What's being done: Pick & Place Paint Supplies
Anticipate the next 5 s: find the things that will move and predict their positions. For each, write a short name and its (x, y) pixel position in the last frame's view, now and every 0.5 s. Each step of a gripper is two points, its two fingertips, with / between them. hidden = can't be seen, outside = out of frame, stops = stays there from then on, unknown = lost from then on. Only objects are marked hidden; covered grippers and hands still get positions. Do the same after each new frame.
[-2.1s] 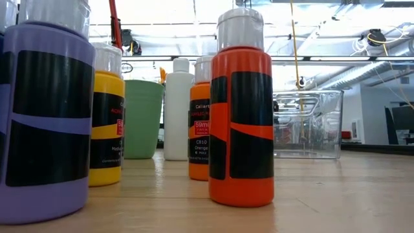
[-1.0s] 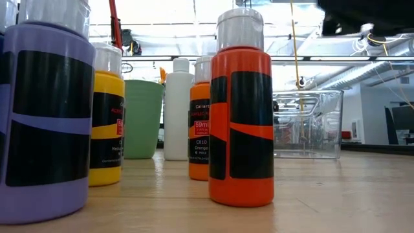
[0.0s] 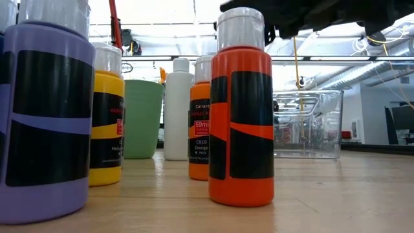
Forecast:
green bottle: hidden hidden (221, 60) (256, 44) hidden hidden hidden hidden hidden hidden hidden
black robot gripper: (236, 39)/(219, 31) (231, 57)/(220, 53) (228, 31)/(220, 31) (254, 10)/(250, 9) (253, 60)/(251, 59) (252, 80)/(250, 78) (253, 89)/(251, 87) (251, 56)/(248, 55) (253, 58)/(248, 56) (266, 97)/(259, 93) (283, 108)/(279, 105)

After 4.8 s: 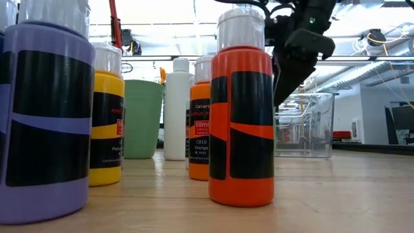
clear plastic bin: (282, 125) (285, 125) (287, 125) (292, 125) (296, 125) (299, 124) stops
plain white bottle: (180, 110) (180, 110) (180, 110) (180, 110) (180, 110) (180, 110) (180, 110) (180, 110) (180, 110) (180, 109) (186, 92)
black robot gripper: (276, 106)/(272, 104) (291, 110)/(289, 108) (301, 113)/(299, 111) (312, 114)/(310, 112) (316, 114)/(314, 112) (322, 104)/(316, 104) (327, 87)/(314, 91) (238, 43)/(234, 54) (178, 30)/(181, 41) (164, 59)/(168, 62) (172, 43)/(176, 45)

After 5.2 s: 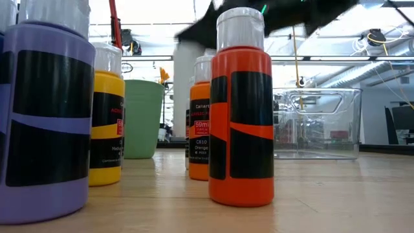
plain white bottle: (189, 85) (248, 81) (284, 92) (287, 118) stops
red paint bottle: (241, 109) (241, 109) (241, 109) (241, 109) (241, 109) (241, 109) (241, 109) (241, 109) (241, 109) (241, 109) (235, 80)
black robot gripper: (175, 36)/(179, 38) (233, 43)/(236, 44) (270, 60)/(273, 60) (273, 88)/(276, 88) (272, 87)/(275, 89) (266, 47)/(272, 50) (294, 35)/(290, 38) (273, 27)/(259, 28) (252, 36)/(229, 37) (242, 42)/(224, 42) (237, 31)/(222, 31)

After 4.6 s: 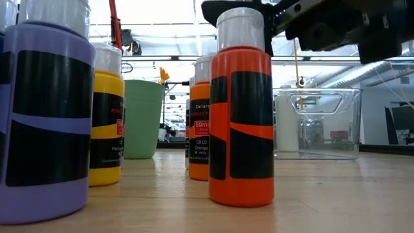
red paint bottle: (241, 109) (234, 73) (226, 37) (219, 1) (257, 77) (268, 109) (264, 127) (262, 131) stops
black robot gripper: (241, 43)/(223, 43) (236, 28)/(222, 28) (232, 14)/(220, 14) (228, 0)/(219, 0) (252, 60)/(253, 62) (260, 92)/(263, 93) (258, 109)/(260, 110) (254, 88)/(256, 92) (248, 43)/(248, 51) (246, 34)/(243, 44) (254, 66)/(251, 65)

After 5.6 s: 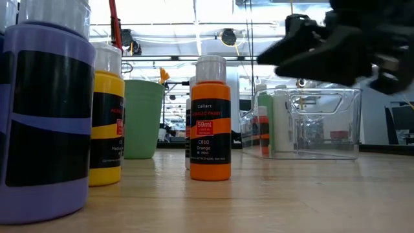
black robot gripper: (275, 71)/(257, 61) (239, 27)/(240, 29) (238, 26)/(239, 28) (237, 39)/(237, 41) (235, 47)/(237, 49) (236, 47)/(237, 49) (236, 47)/(237, 49) (231, 35)/(230, 38) (215, 56)/(207, 59) (210, 78)/(197, 81) (207, 75)/(197, 78)

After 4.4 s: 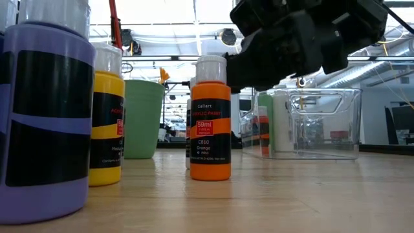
white paint bottle with black label: (200, 124) (201, 119) (199, 104) (205, 66) (260, 42) (282, 96) (282, 121) (283, 128) stops
black robot gripper: (210, 79)/(197, 82) (208, 76)/(197, 78) (206, 61)/(198, 65) (212, 24)/(207, 28) (261, 12)/(262, 14) (278, 75)/(281, 75) (276, 102)/(279, 103) (271, 86)/(272, 90) (251, 48)/(244, 62) (216, 50)/(197, 72) (220, 50)/(196, 71)

